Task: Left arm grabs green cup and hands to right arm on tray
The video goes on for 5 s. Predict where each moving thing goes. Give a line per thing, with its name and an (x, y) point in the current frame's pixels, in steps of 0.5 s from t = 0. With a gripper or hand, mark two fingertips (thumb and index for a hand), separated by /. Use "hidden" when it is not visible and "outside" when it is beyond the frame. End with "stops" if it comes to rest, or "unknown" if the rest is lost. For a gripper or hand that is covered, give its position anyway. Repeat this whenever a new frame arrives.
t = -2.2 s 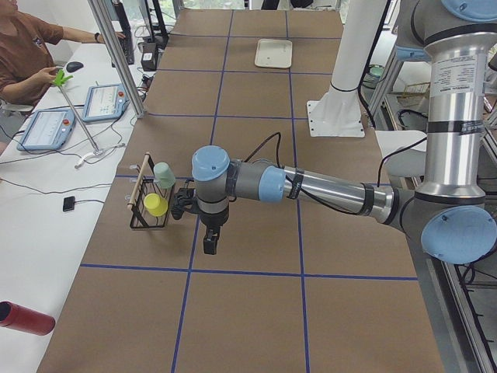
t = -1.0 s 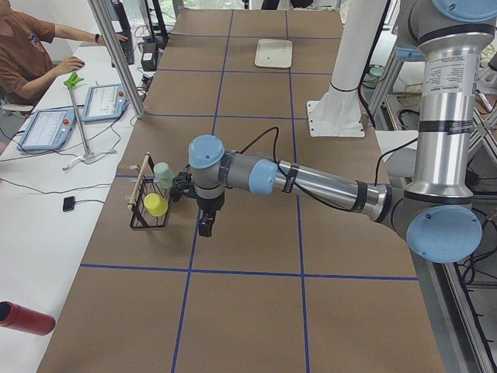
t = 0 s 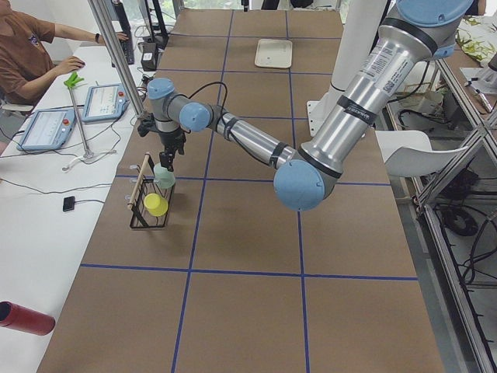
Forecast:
pale green cup: (164, 175) (164, 175) (164, 175) (164, 175) (162, 172) (158, 164) (168, 143) (185, 116) (202, 88) hidden hidden
hand on the left: (79, 68)/(85, 64) (79, 68)/(85, 64) (79, 68)/(85, 64) (79, 68)/(85, 64) (79, 68)/(85, 64) (79, 68)/(85, 64) (79, 68)/(85, 64) (79, 68)/(85, 64) (79, 68)/(85, 64) (72, 67)/(77, 66) (59, 65)/(63, 70)
hand on the right: (121, 40)/(127, 37) (121, 40)/(127, 37) (110, 46)/(116, 47) (103, 52)/(109, 54) (102, 54)/(109, 57) (102, 54)/(108, 57) (102, 54)/(108, 58) (102, 54)/(108, 58) (102, 54)/(108, 58) (91, 55)/(98, 58) (73, 57)/(80, 58)
robot's left gripper: (172, 171)/(182, 155) (164, 175)/(174, 160) (162, 177)/(172, 162) (159, 178)/(169, 163) (160, 178)/(168, 165) (153, 170)/(161, 160) (159, 147)/(166, 137) (185, 118)/(188, 106) (206, 92)/(205, 77) (217, 72)/(214, 57) (222, 60)/(217, 44)
robot's right gripper: (246, 13)/(243, 7) (246, 13)/(244, 7) (246, 13)/(244, 7) (246, 13)/(243, 7) (246, 13)/(243, 7) (246, 13)/(243, 7) (245, 13)/(242, 7) (240, 16)/(238, 10) (232, 17)/(231, 12) (228, 23)/(229, 21) (231, 28)/(233, 30)

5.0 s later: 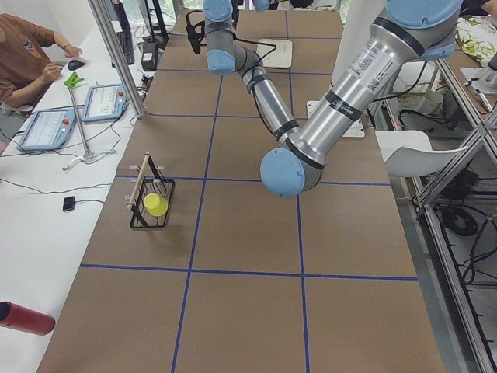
pale green cup: hidden hidden hidden (248, 27) (253, 23) (258, 21) (263, 19) stops
hand on the left: (58, 65)/(61, 70) (55, 68)/(59, 73) (52, 71)/(56, 76) stops
hand on the right: (71, 57)/(78, 58) (67, 65)/(71, 67) (62, 72)/(63, 77) (57, 80)/(55, 86) stops
robot's left gripper: (222, 59)/(217, 43) (233, 54)/(226, 39) (241, 47)/(233, 33) (252, 40)/(244, 26) (258, 36)/(249, 23) (265, 33)/(256, 21) (267, 32)/(258, 19) (267, 31)/(257, 19) (268, 32)/(258, 19) (269, 33)/(258, 17) (267, 37)/(255, 19)
robot's right gripper: (231, 29)/(233, 30) (237, 27)/(239, 32) (243, 20)/(246, 30) (249, 19)/(252, 34) (256, 22)/(259, 40) (259, 22)/(263, 40) (261, 22)/(264, 40) (266, 23)/(268, 35) (267, 28)/(268, 31) stops

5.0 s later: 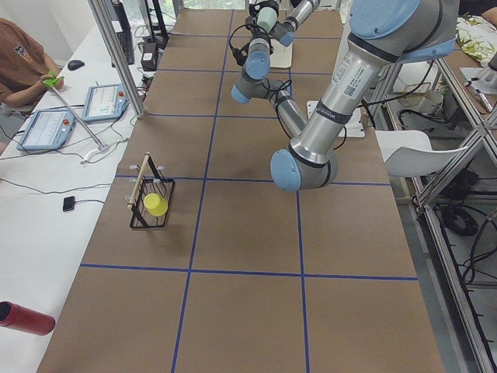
pale green cup: (266, 18) (260, 30) (252, 38) (242, 34) (232, 30) (239, 31) (250, 33) (259, 37) (266, 41) (271, 45) (273, 46)
robot's left gripper: (266, 38)/(254, 20) (251, 59)/(242, 38) (233, 74)/(225, 52) (228, 79)/(220, 57) (227, 80)/(219, 58) (226, 83)/(217, 61) (225, 88)/(217, 67) stops
robot's right gripper: (267, 26)/(267, 27) (265, 35)/(265, 36) (253, 39)/(253, 39) (241, 28)/(242, 28) (231, 28)/(232, 28) (239, 31)/(239, 31) (252, 30)/(252, 30) (260, 33)/(260, 33) (268, 38)/(268, 37) (272, 40)/(272, 40) (274, 42)/(273, 41)

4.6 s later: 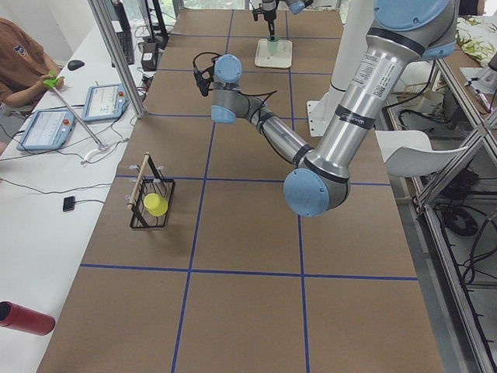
robot's left gripper: (225, 90)/(217, 69) (225, 90)/(217, 69) (220, 92)/(212, 70) (208, 126)/(205, 102) (187, 174)/(191, 151) (194, 231)/(204, 209) (214, 259)/(222, 234) (222, 258)/(226, 231) (222, 256)/(226, 228) stops
robot's right gripper: (273, 41)/(273, 40) (274, 42)/(273, 41) (270, 36)/(269, 31) (257, 19)/(257, 14) (248, 15)/(249, 9) (242, 14)/(243, 8) (241, 14)/(242, 8) (243, 14)/(244, 8) stops

